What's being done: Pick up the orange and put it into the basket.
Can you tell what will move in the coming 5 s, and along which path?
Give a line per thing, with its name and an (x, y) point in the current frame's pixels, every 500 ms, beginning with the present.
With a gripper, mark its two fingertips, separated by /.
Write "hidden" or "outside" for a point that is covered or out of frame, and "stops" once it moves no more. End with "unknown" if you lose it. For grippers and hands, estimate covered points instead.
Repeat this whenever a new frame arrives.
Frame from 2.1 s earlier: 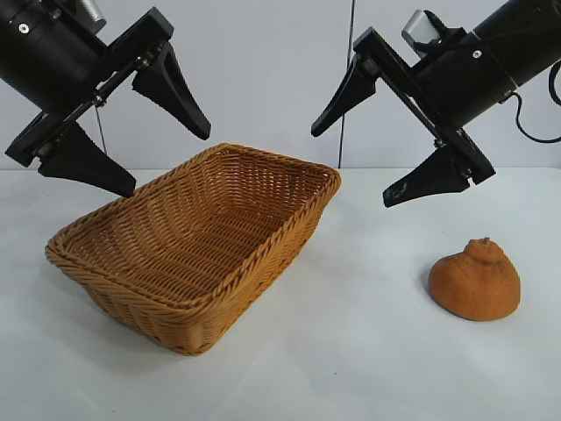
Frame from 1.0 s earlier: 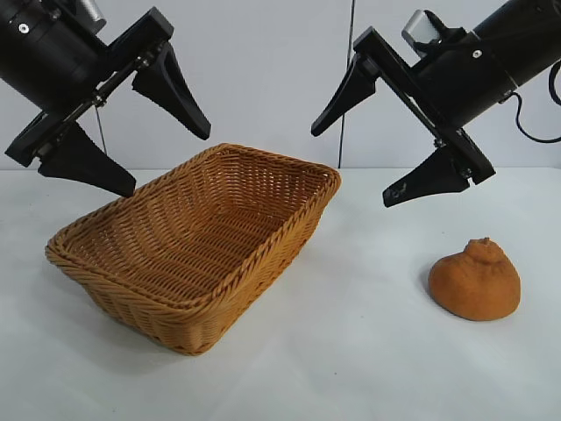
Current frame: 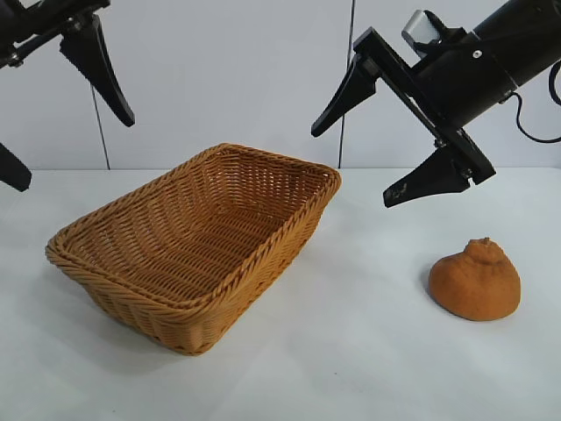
woven wicker basket: (193, 246) (193, 246) (193, 246) (193, 246) (200, 244) (217, 234) (205, 200) (226, 215) (235, 211) (239, 212) (239, 215)
robot's left gripper: (45, 178)/(114, 140) (42, 199)/(109, 159) (40, 269)/(106, 225) (77, 308)/(135, 264) (103, 324)/(135, 298) (117, 284)/(124, 278) (88, 228)/(95, 223) (98, 229)/(106, 226) (115, 215)/(123, 213) (121, 222)/(129, 220) (122, 219)/(129, 217)
robot's right gripper: (327, 156)/(372, 199) (327, 156)/(372, 199) (327, 156)/(372, 199) (327, 156)/(372, 199) (327, 156)/(372, 199) (327, 156)/(372, 199) (327, 158)/(371, 200) (328, 161)/(373, 203) (330, 168)/(377, 210) (330, 170)/(377, 212) (328, 171)/(376, 215)

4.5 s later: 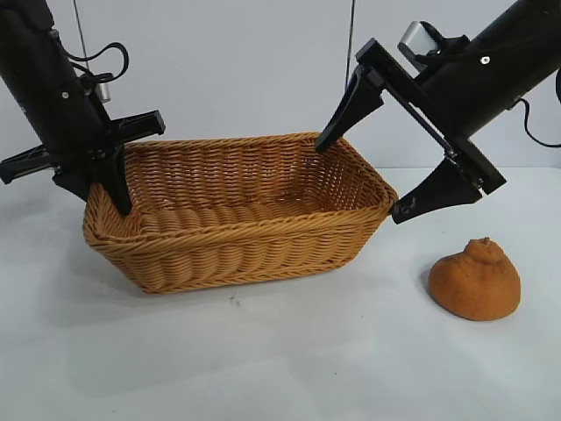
woven wicker basket: (239, 212) (239, 215) (237, 224) (233, 245) (229, 252) stops
robot's left gripper: (121, 223)/(129, 220) (122, 220)/(129, 218) (125, 237)/(131, 236) (118, 248)/(124, 246) (108, 250)/(144, 241) (74, 205)/(129, 196) outside/(0, 160) outside outside stops
robot's right gripper: (330, 170)/(378, 212) (328, 171)/(376, 215) (324, 164)/(370, 210) stops

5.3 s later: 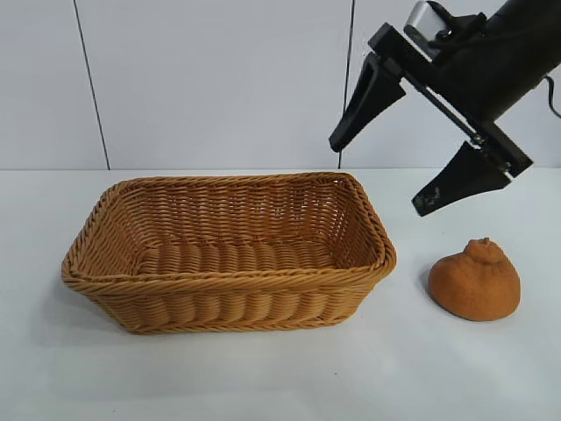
orange with knobby top: (474, 281) (474, 281) (474, 281) (480, 244) (485, 207) (467, 134) (324, 126) (248, 199) (242, 243) (243, 252) (243, 253)
robot's right gripper: (347, 168)/(398, 207) (467, 193)/(534, 206) (465, 246)/(528, 261) (472, 284)/(514, 293) (489, 257)/(493, 257) (474, 127)/(477, 128) (328, 130)/(331, 131) (245, 201)/(248, 202) (241, 256)/(247, 256) (210, 202)/(267, 204) (232, 152)/(289, 151)

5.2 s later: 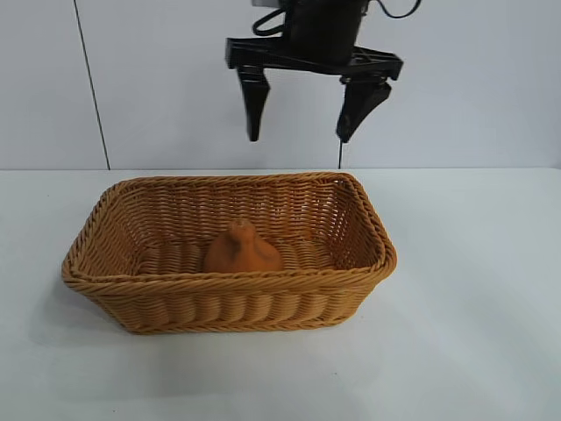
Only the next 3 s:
robot's right gripper: (274, 144)/(328, 144) (428, 125)/(481, 128) (474, 160)/(532, 163) outside outside stops

